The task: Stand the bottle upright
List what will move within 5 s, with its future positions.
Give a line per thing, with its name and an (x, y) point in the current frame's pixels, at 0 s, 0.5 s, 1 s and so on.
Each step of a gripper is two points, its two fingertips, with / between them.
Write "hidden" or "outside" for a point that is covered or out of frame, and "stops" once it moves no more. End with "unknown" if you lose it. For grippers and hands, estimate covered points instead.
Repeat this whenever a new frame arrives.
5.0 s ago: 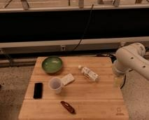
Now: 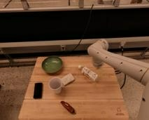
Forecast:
robot's right gripper: (99, 77)/(93, 64) (99, 77)/(92, 65) (98, 77)/(92, 65) (98, 76)/(92, 64) (96, 76)/(91, 64) (96, 76)/(92, 64) stops

